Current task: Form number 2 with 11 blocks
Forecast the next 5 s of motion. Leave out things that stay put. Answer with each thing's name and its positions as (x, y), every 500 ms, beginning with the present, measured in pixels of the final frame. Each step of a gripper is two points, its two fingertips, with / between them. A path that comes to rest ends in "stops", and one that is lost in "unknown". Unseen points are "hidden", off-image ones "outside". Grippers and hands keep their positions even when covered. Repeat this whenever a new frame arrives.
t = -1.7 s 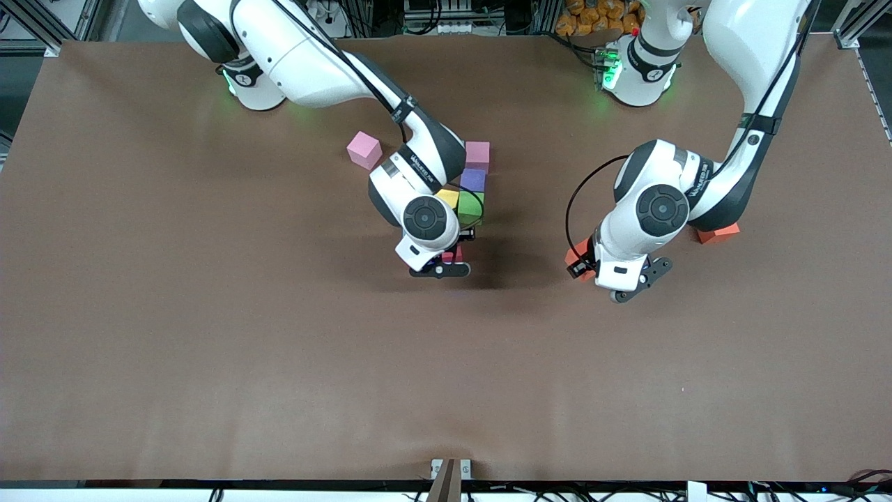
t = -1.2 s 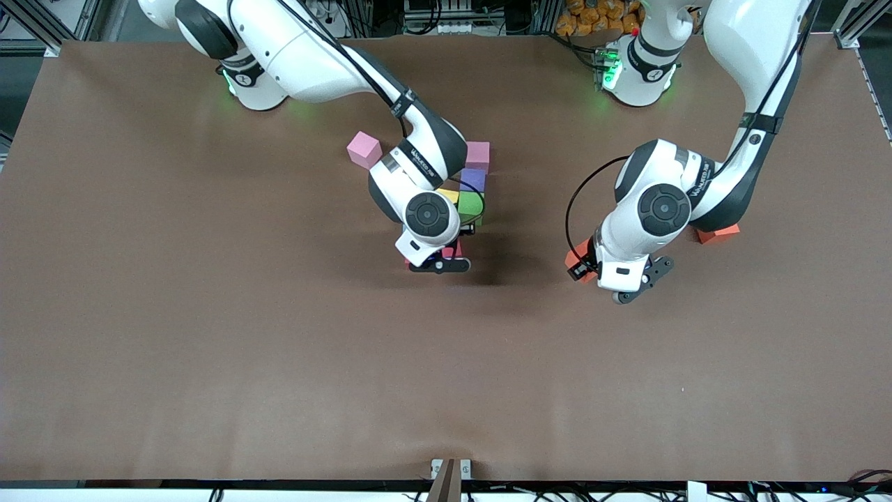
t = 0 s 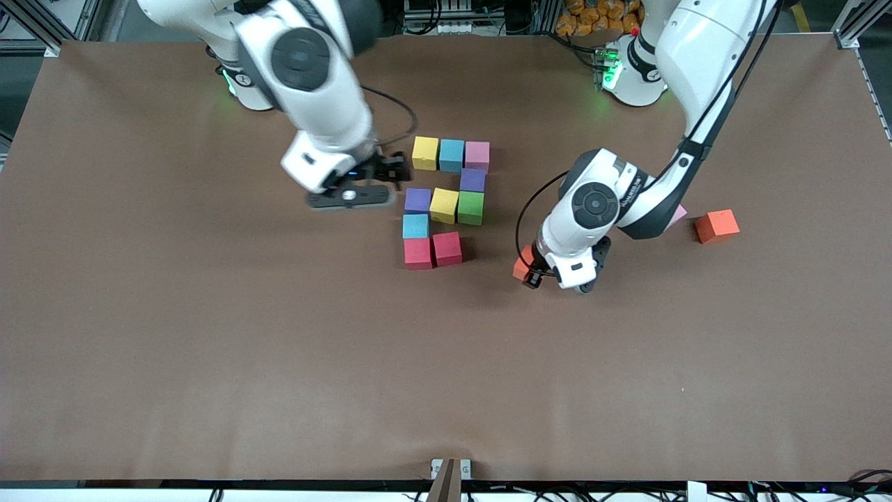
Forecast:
orange block: (530, 265) (516, 264) (502, 263) (489, 262) (481, 257) (478, 251) stops
robot's left gripper: (529, 280)/(538, 258) (505, 280)/(510, 258) (493, 276)/(494, 255) (492, 275)/(489, 254) (484, 268)/(481, 247) (482, 264)/(479, 244) (478, 261)/(476, 240) stops
robot's right gripper: (350, 190)/(397, 186) (236, 188)/(286, 177) (174, 182)/(222, 164) (149, 179)/(196, 161) (92, 168)/(143, 158) (32, 162)/(88, 155) (19, 154)/(78, 147) (11, 165)/(73, 159) (16, 179)/(76, 172) stops

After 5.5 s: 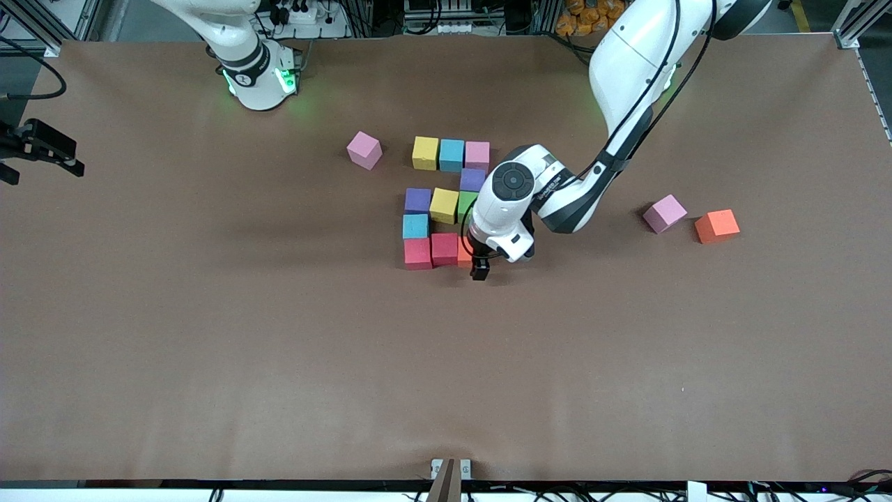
robot's left gripper: (474, 274)/(473, 240) (473, 268)/(473, 233) (484, 270)/(486, 234) (519, 288)/(536, 253) (581, 291)/(614, 262) (640, 263)/(687, 247) (691, 244)/(749, 235) (725, 219)/(785, 212) (761, 191)/(822, 185) (767, 187)/(828, 184) (758, 182)/(817, 178)
robot's right gripper: (21, 180)/(82, 172) (17, 179)/(77, 172) (14, 179)/(75, 172) (16, 178)/(76, 172) (14, 188)/(76, 180) (15, 191)/(76, 183) (6, 189)/(67, 183) (3, 191)/(65, 184) (2, 191)/(65, 184) outside/(60, 188) outside/(58, 188)

